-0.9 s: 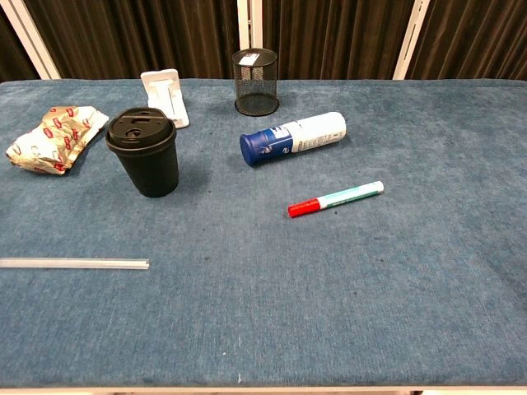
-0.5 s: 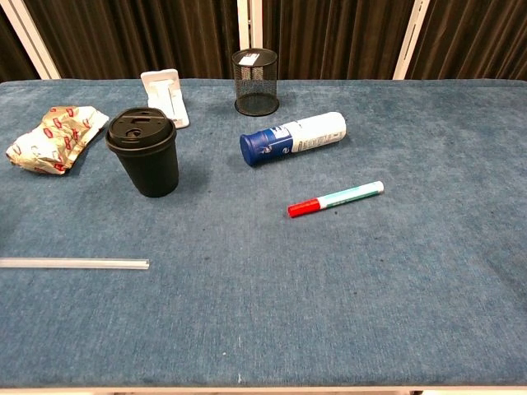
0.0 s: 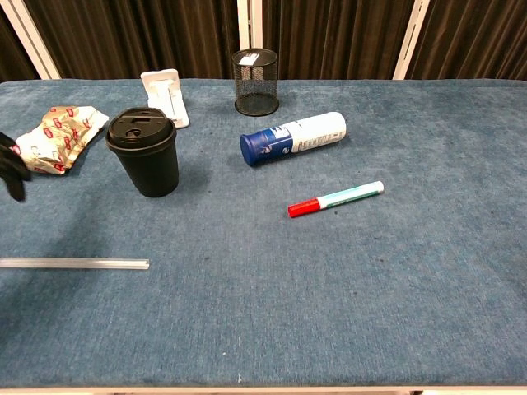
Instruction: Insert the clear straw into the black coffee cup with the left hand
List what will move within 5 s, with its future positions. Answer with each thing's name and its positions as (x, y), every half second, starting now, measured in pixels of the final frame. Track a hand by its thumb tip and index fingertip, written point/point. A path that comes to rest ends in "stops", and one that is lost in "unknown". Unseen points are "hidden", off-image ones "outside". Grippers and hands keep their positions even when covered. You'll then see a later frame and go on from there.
clear straw: (71, 263) (71, 263) (71, 263) (68, 261) (30, 210) (41, 23) (116, 33) (119, 51) (125, 77) (132, 106) (135, 130)
left robot hand: (0, 239)/(20, 199) (63, 268)/(82, 238) (84, 273)/(97, 251) (86, 270)/(91, 256) (54, 210)/(56, 195) (35, 0)/(40, 0) (110, 5)/(130, 2) (117, 31)/(134, 27) (126, 61)/(142, 53) (127, 88)/(137, 69) (100, 83)/(103, 41)

